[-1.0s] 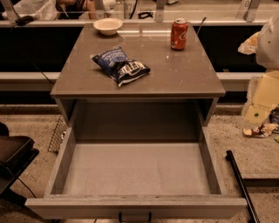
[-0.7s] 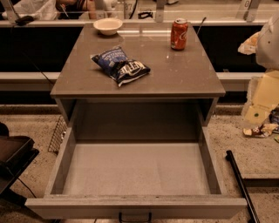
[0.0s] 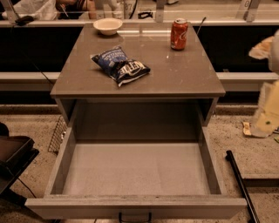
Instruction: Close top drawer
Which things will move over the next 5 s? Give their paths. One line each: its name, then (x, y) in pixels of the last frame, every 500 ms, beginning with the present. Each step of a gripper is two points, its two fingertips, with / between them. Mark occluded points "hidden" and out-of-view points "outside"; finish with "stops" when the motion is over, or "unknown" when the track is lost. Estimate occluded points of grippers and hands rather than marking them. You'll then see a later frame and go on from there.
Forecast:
gray drawer with black handle: (136, 164) (136, 164) (136, 164) (136, 164) (136, 164) (136, 164) (136, 164) (136, 163) (136, 159) (136, 157) (136, 151)
robot gripper with yellow fingers: (249, 53)/(254, 57) (259, 109)/(258, 140) (254, 162)/(252, 176) (232, 184)/(231, 191) (228, 196)/(227, 203) (213, 209)/(211, 215) outside outside (162, 216)/(161, 221) (158, 211)/(158, 217) (155, 201)/(155, 206)

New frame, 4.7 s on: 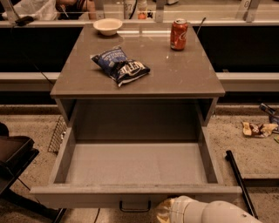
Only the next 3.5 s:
gray drawer with black handle: (136, 156) (136, 149) (136, 141) (136, 131) (136, 119) (137, 117) stops
robot gripper with yellow fingers: (157, 210)/(157, 215) (154, 197)/(154, 202) (152, 184)/(152, 189) (150, 169)/(150, 173) (148, 149)/(148, 154) (148, 149)/(148, 153) (151, 145)/(151, 149) (152, 143)/(152, 147)

